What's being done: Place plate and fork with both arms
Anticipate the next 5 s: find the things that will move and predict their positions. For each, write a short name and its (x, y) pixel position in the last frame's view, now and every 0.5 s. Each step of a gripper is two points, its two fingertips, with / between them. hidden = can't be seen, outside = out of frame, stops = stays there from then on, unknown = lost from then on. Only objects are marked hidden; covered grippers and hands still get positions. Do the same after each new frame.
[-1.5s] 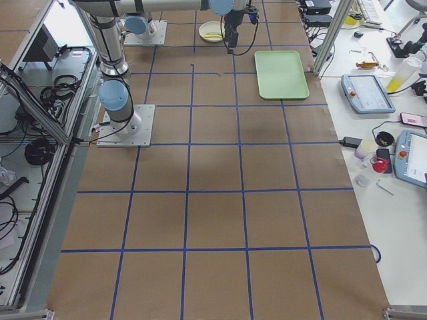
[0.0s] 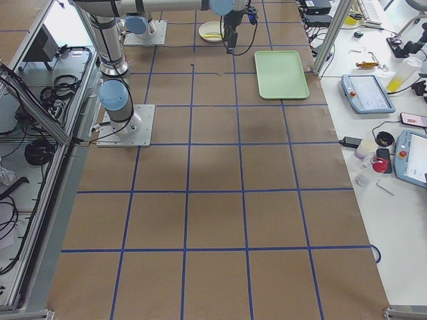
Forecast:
white round plate: (213, 31) (213, 31) (213, 31) (213, 31) (213, 31) (213, 31) (213, 31) (213, 31) (215, 30) (217, 29) (222, 23)
yellow plastic fork: (213, 36) (213, 36) (213, 36) (213, 36) (213, 36) (213, 36) (213, 36) (213, 36) (215, 34) (218, 33) (222, 27)
pale green spoon: (214, 33) (214, 33) (214, 33) (214, 33) (214, 33) (214, 33) (214, 33) (214, 33) (216, 31) (219, 30) (223, 25)
robot's left gripper: outside/(226, 0) outside outside outside/(216, 0) (214, 5)/(214, 11) (213, 14)/(212, 19) (211, 19)/(211, 23) (210, 22)/(210, 25) (211, 24)/(211, 24) (216, 20)/(216, 20) (220, 14)/(220, 14)

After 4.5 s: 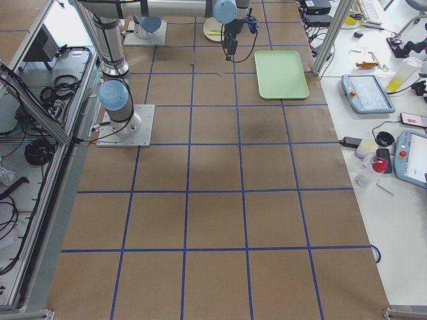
white round plate: (218, 29) (222, 23) (233, 29) (246, 37) (260, 45) (275, 55) (278, 61) (278, 65) (278, 68) stops
yellow plastic fork: (218, 33) (222, 27) (235, 34) (248, 42) (262, 51) (278, 61) (281, 66) (280, 70) (280, 74) stops
pale green spoon: (219, 30) (223, 25) (235, 31) (249, 38) (263, 47) (278, 57) (282, 62) (282, 66) (282, 70) stops
robot's left gripper: (216, 19)/(216, 20) (220, 13)/(220, 14) (229, 14)/(229, 15) (242, 28)/(242, 28) (257, 38)/(258, 38) (266, 47)/(266, 47) (269, 53)/(270, 53) (269, 57)/(270, 57) (269, 58)/(269, 59) (267, 51)/(271, 54) (258, 29)/(261, 38)
robot's right gripper: (225, 49)/(228, 60) (225, 49)/(227, 61) (224, 49)/(227, 61) (224, 49)/(227, 60) (223, 49)/(226, 60) (223, 50)/(225, 61) (223, 50)/(226, 61) (223, 50)/(226, 61) (224, 50)/(226, 61) (227, 48)/(230, 59) (237, 50)/(240, 62)

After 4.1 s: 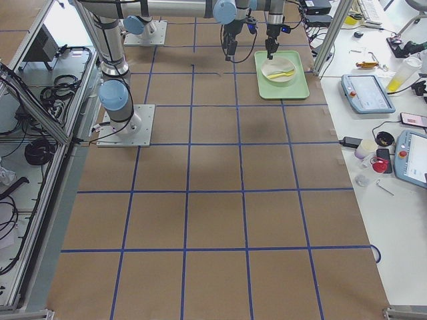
robot's left gripper: (268, 59)/(269, 59) (266, 46)/(270, 50) (256, 25)/(259, 33) outside/(248, 9) outside/(241, 3) outside/(239, 6) stops
robot's right gripper: (224, 49)/(227, 61) (228, 48)/(231, 59) (240, 50)/(243, 62) (248, 51)/(252, 63) (259, 57)/(264, 68) (271, 64)/(275, 71) (278, 66)/(282, 74) (281, 69)/(283, 73) (280, 70)/(283, 75) (280, 71)/(283, 76) (279, 73)/(281, 78)

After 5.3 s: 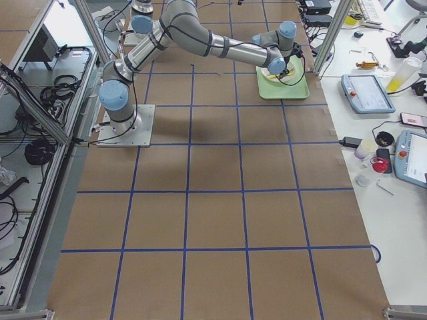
yellow plastic fork: (280, 75) (280, 74) (280, 74) (281, 73) (282, 71) (284, 70) (284, 82) (282, 86) (281, 90) stops
robot's right gripper: (277, 73)/(280, 78) (276, 72)/(279, 78) (276, 74)/(278, 78) (277, 74)/(278, 75) (278, 68)/(278, 69) (281, 71)/(282, 72) (281, 83)/(282, 84) (279, 81)/(279, 82) (277, 84)/(278, 86) (277, 78)/(279, 87) (267, 69)/(270, 83)

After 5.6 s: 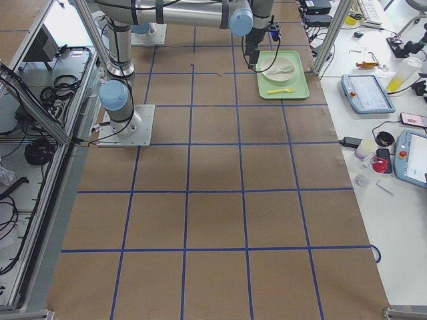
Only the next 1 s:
robot's right gripper: (247, 56)/(250, 68) (238, 48)/(241, 60) (235, 46)/(239, 58)

